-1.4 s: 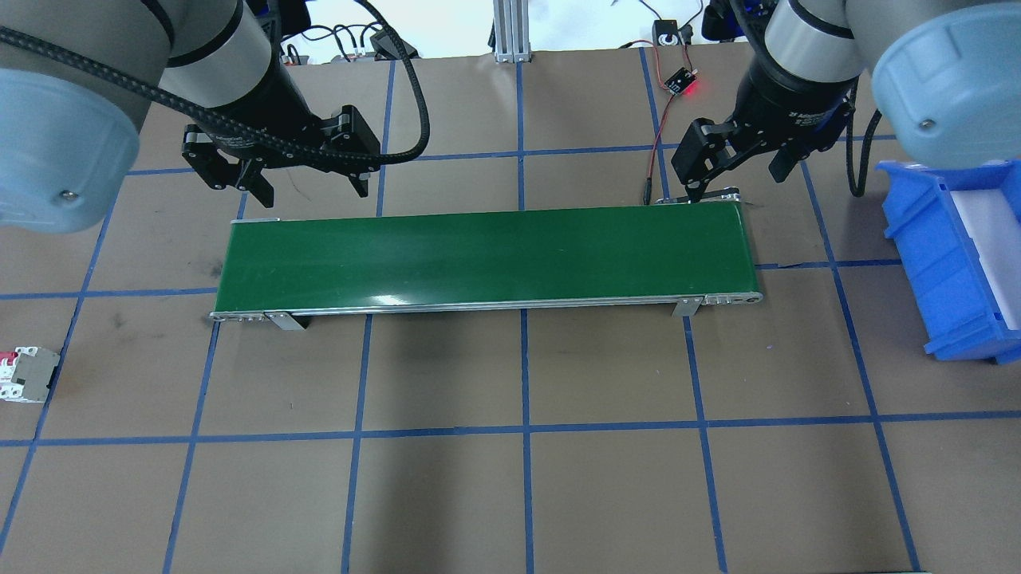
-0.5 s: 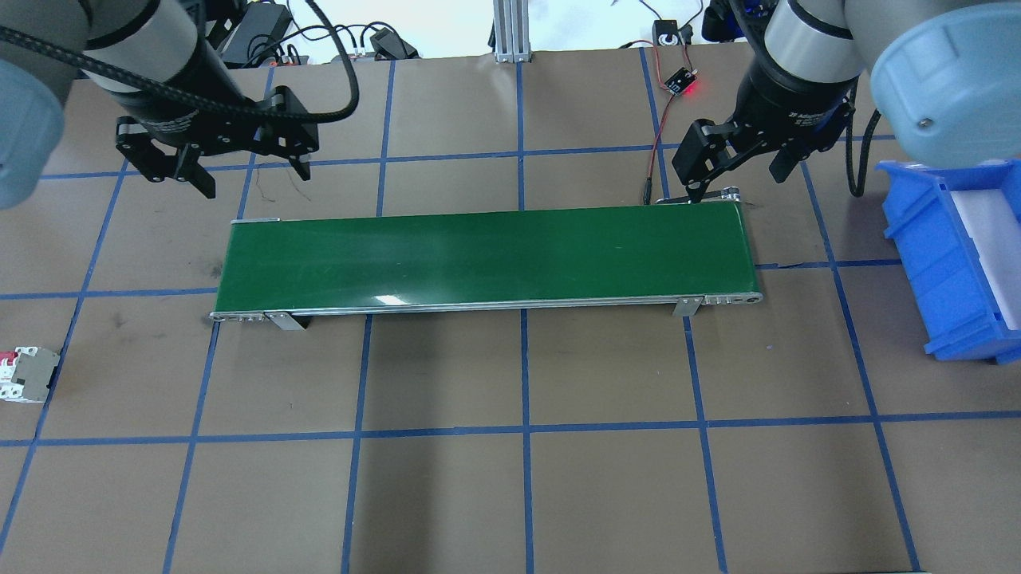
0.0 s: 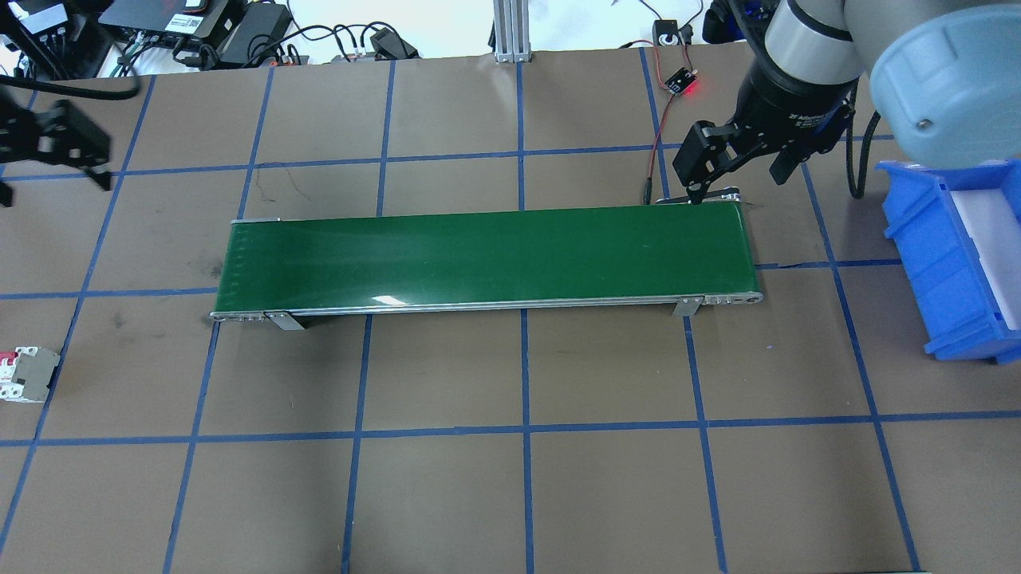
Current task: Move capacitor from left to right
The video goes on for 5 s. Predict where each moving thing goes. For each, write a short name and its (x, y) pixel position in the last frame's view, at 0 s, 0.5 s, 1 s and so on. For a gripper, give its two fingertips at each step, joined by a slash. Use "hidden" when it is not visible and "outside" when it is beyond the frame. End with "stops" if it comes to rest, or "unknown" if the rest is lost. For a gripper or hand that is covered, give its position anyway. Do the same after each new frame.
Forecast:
robot's left gripper: (19, 200)/(108, 185) outside outside outside outside outside outside outside outside outside (58, 260)/(79, 256)

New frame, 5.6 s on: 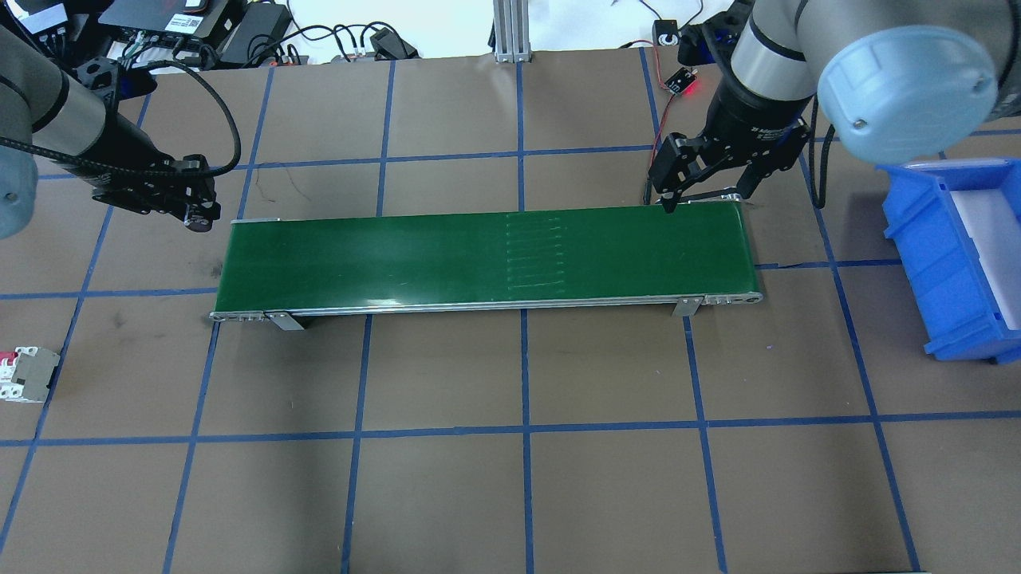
small black capacitor: (198, 222) (230, 236) (262, 284) (264, 286) (257, 271) (265, 260) (287, 253) (320, 251) (351, 250) (381, 248) (412, 247)
robot's left gripper: (199, 220)/(220, 215) (232, 233)/(252, 231) (265, 286)/(283, 284) (268, 292)/(287, 290) (259, 274)/(278, 271) (266, 263)/(285, 261) (259, 256)/(298, 251) (249, 261)/(310, 251) (225, 193)/(301, 180) (223, 125)/(311, 113) (199, 91)/(293, 78)
robot's right gripper: (668, 207)/(738, 195) (647, 224)/(711, 216) (633, 218)/(694, 213) (620, 204)/(680, 209) (619, 196)/(678, 201) (619, 202)/(678, 207) (620, 205)/(679, 209) (622, 205)/(680, 209) (619, 205)/(677, 210) (607, 212)/(664, 220) (604, 214)/(660, 222)

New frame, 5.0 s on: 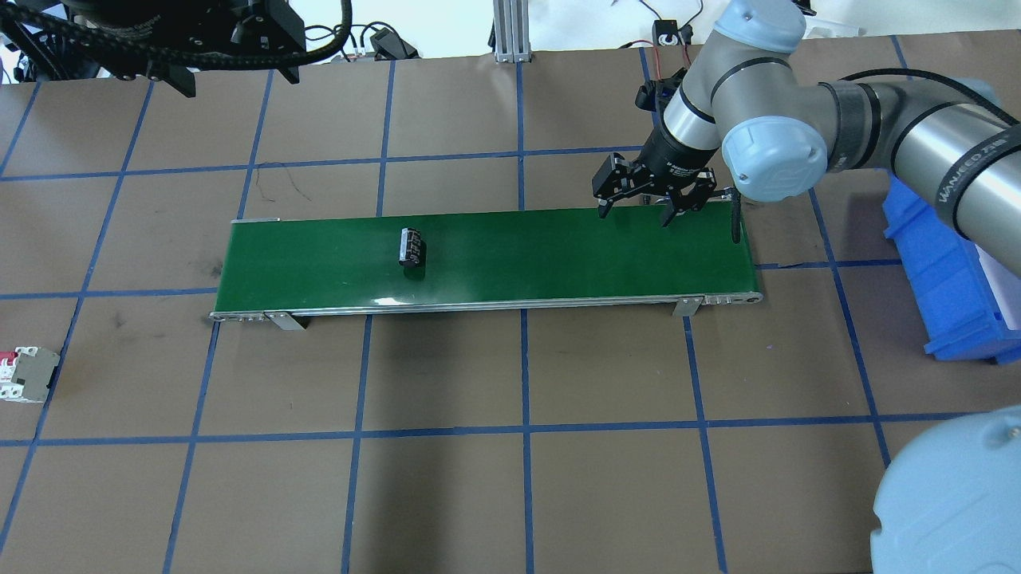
small black capacitor: (410, 247) (441, 246) (471, 244) (500, 243) (530, 242) (563, 240) (595, 239) (625, 238) (665, 236) (702, 228) hidden
robot's left gripper: (198, 88)/(292, 74) (202, 160)/(296, 150) (201, 172)/(295, 161) stops
robot's right gripper: (604, 214)/(660, 222) (604, 222)/(660, 230) (602, 220)/(659, 229) (602, 215)/(658, 223) (603, 216)/(659, 224) (602, 222)/(658, 230) (602, 224)/(657, 233) (604, 232)/(660, 239) (647, 249)/(667, 250) (718, 222)/(741, 219) (899, 201)/(926, 196)

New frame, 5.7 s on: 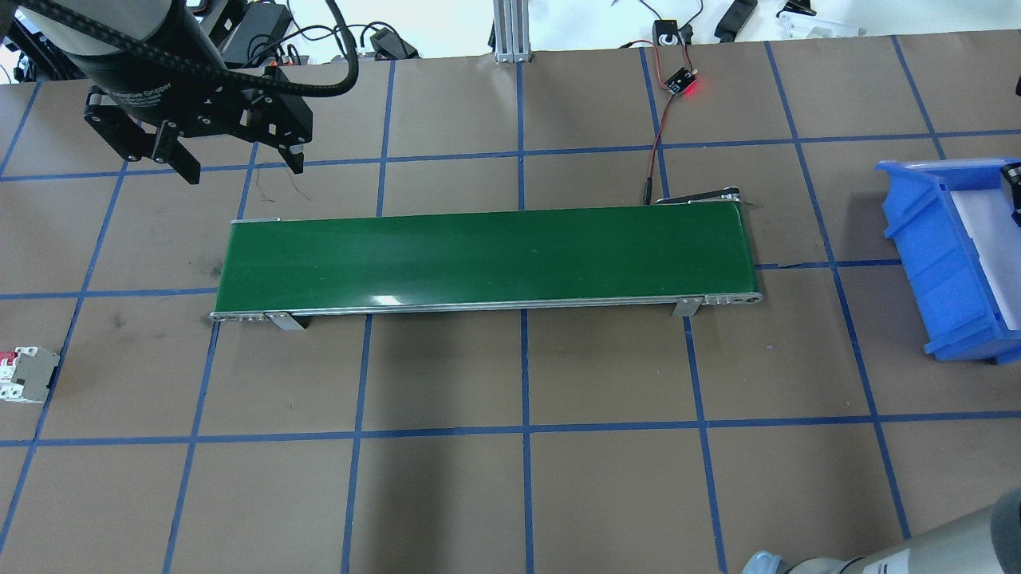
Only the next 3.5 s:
small black capacitor: hidden (1000, 224) (982, 231) (977, 239) (972, 246) stops
robot's right gripper: outside (988, 224)/(1013, 220) (974, 237)/(998, 233) (974, 242)/(998, 238) (1005, 240)/outside outside (908, 181)/(987, 169) (746, 191)/(824, 181)

